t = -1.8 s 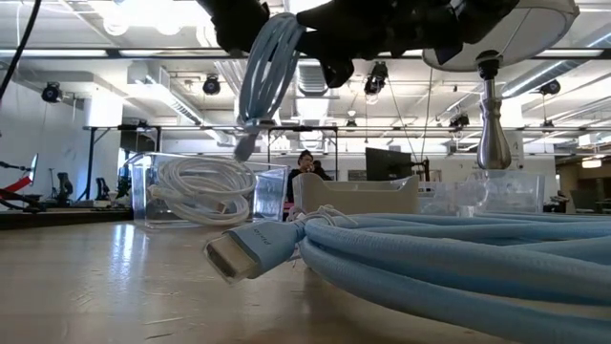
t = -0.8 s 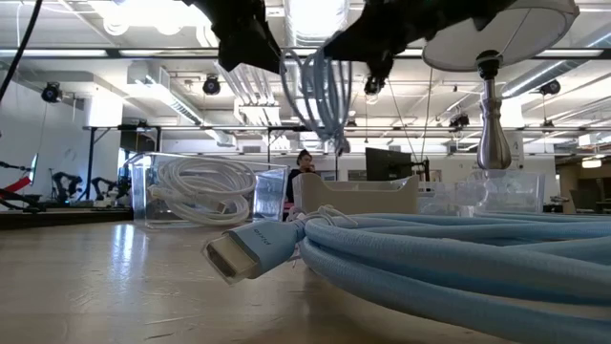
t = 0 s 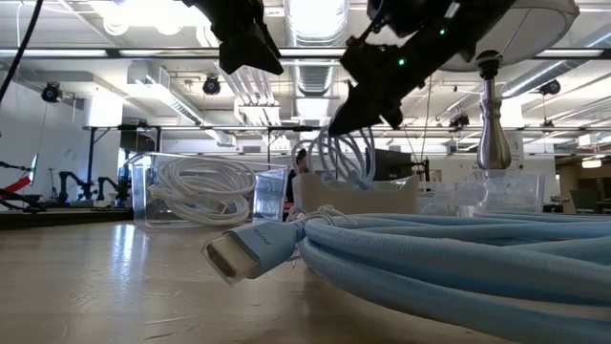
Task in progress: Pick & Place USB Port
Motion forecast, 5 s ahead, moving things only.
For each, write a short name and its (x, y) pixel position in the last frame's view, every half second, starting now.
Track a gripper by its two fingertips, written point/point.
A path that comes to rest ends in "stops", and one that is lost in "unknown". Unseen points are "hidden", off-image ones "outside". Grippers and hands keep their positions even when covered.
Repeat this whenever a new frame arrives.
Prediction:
light blue coiled cable: (336, 163) (332, 182) (329, 192) stops
light blue coiled cable: (516, 226) (516, 226) (516, 226) (516, 226) (516, 226) (516, 226) (513, 220) (507, 203) (483, 170) (392, 105) (349, 129)
robot's left gripper: (276, 56)/(279, 69) (276, 57)/(278, 70) (271, 59)/(274, 72) (251, 71)/(253, 80) (247, 84)/(250, 88) (252, 92)/(256, 95) stops
robot's right gripper: (331, 134)/(331, 134) (318, 162)/(321, 162) (334, 145)/(340, 145) (397, 128)/(397, 131) (497, 193)/(487, 195) (496, 229)/(484, 227) (499, 242)/(489, 240) (468, 207)/(468, 207) (441, 157)/(440, 157) (392, 66)/(392, 66) (355, 111)/(356, 110)

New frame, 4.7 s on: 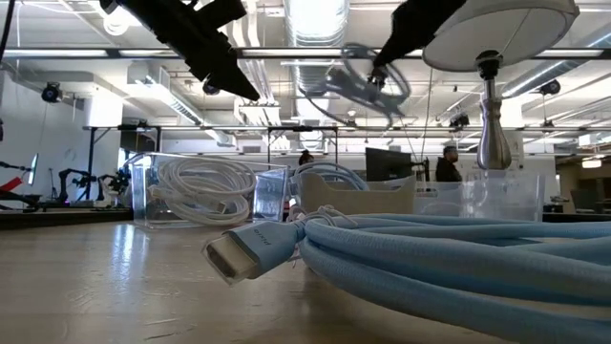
light blue coiled cable: (357, 86) (344, 158) (347, 179) (352, 173) (354, 180) (355, 183) (356, 181) (354, 179) stops
robot's right gripper: (375, 66)/(375, 66) (356, 131)/(356, 131) (356, 154)/(357, 153) (360, 137)/(360, 137) (363, 165)/(363, 163) (365, 163)/(366, 156) (367, 150)/(370, 143) (377, 129)/(378, 131) (397, 136)/(398, 141) (428, 121)/(427, 143) (443, 179)/(436, 200)

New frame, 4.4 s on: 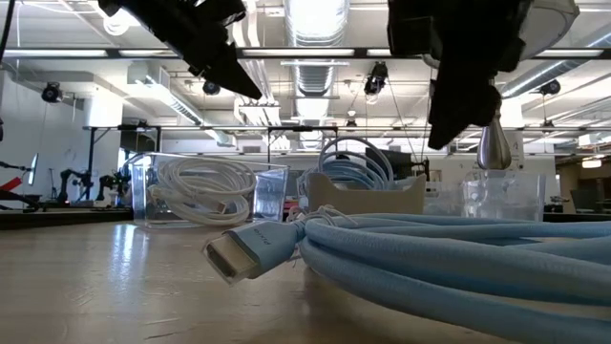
light blue coiled HDMI cable: (449, 273) (451, 273) (453, 273) (460, 265) (442, 200) (391, 179) (360, 176) (361, 188) stops
robot's left gripper: (257, 95)/(259, 95) (257, 95)/(260, 95) (261, 93)/(263, 90) (259, 96)/(260, 94) (258, 96)/(258, 96) (258, 96)/(258, 96) (258, 96)/(258, 97) (257, 98)/(257, 98) (255, 100)/(255, 100) (255, 100)/(255, 100) (249, 107)/(248, 107)
robot's right gripper: (432, 125)/(432, 144) (442, 173)/(438, 192) (439, 227)/(430, 240) (428, 260)/(423, 262) (413, 162)/(412, 162) (369, 104)/(370, 103) (370, 162)/(371, 161) (360, 171)/(361, 168) (374, 158)/(377, 151) (360, 117)/(360, 117) (353, 184)/(345, 179)

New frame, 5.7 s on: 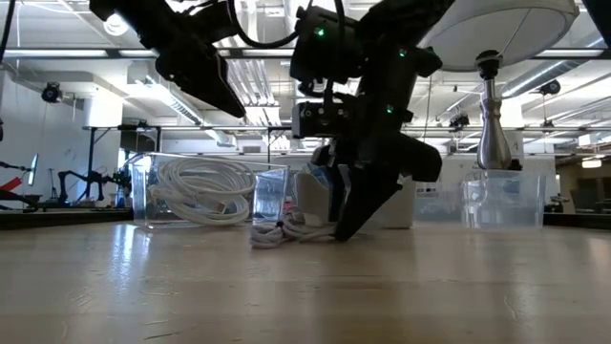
small white cable bundle: (329, 228) (376, 164) (433, 145) (469, 170) (471, 198) (468, 212) stops
pale pink cable bundle with black tie: (278, 230) (269, 229) (265, 228) (265, 228) (265, 228) (265, 228) (265, 228) (265, 228) (265, 228) (286, 228) (318, 217)
clear plastic bin: (480, 200) (480, 200) (480, 200) (478, 200) (472, 201) (464, 201) stops
robot's left gripper: (244, 112)/(242, 114) (233, 132)/(230, 135) (246, 121)/(244, 118) (253, 119)/(252, 115) (255, 117)/(253, 114) (255, 117)/(253, 114) (254, 116)/(251, 111) (228, 119)/(214, 110) (192, 121)/(166, 112) (191, 123)/(165, 114) (185, 134)/(159, 126)
robot's right gripper: (349, 246)/(341, 242) (383, 182)/(380, 182) (432, 134)/(432, 133) (471, 184)/(472, 182) (455, 197)/(456, 194) (443, 192)/(445, 188) (414, 144)/(415, 146) (338, 118)/(335, 123) (271, 198)/(266, 193) (279, 248)/(273, 241) (320, 245)/(318, 243)

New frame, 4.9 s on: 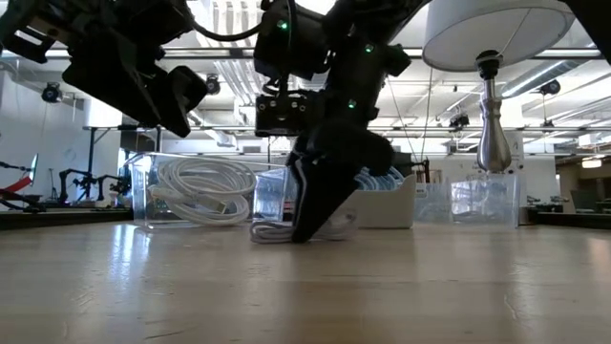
pale pink cable bundle with black tie: (303, 228) (380, 173) (437, 135) (455, 179) (455, 192) (455, 204) stops
grey cable bundle with black tie: hidden hidden hidden hidden hidden hidden hidden hidden hidden (155, 231) (291, 170)
robot's left gripper: (186, 132)/(161, 123) (178, 144)/(153, 137) (191, 133)/(167, 125) (198, 124)/(174, 115) (198, 125)/(174, 116) (197, 126)/(172, 118) (116, 134)/(63, 115) (28, 170)/outside (17, 273)/outside (90, 230)/(89, 230) (253, 174)/(253, 174)
robot's right gripper: (311, 249)/(308, 246) (375, 181)/(374, 181) (431, 140)/(431, 140) (447, 183)/(448, 183) (452, 212)/(454, 211) (435, 192)/(440, 190) (423, 149)/(427, 151) (407, 126)/(409, 131) (402, 119)/(404, 124) (402, 118)/(403, 124) (379, 100)/(379, 107)

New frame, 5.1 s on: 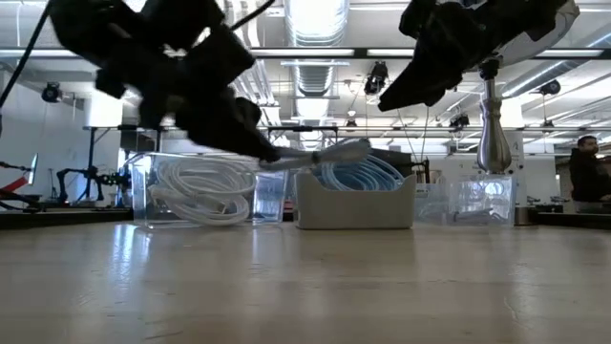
grey cable bundle with black tie: (315, 156) (328, 140) (340, 124) (348, 112) (352, 103) (366, 103) (397, 117) (427, 131) (434, 161) (442, 191) (443, 201)
robot's left gripper: (275, 159)/(274, 159) (316, 113)/(315, 113) (313, 121)/(313, 121) (317, 112)/(317, 112) (322, 102)/(322, 101) (322, 103)/(322, 102) (321, 105)/(322, 103) (320, 106)/(322, 103) (318, 112)/(319, 110) stops
robot's right gripper: (381, 103)/(380, 109) (390, 112)/(386, 118) (392, 99)/(385, 107) (391, 99)/(385, 107) (384, 90)/(380, 95) (384, 93)/(382, 96) (403, 133)/(401, 135) (443, 122)/(444, 122) (461, 138)/(462, 138) (460, 175)/(461, 176) (451, 183)/(452, 184)

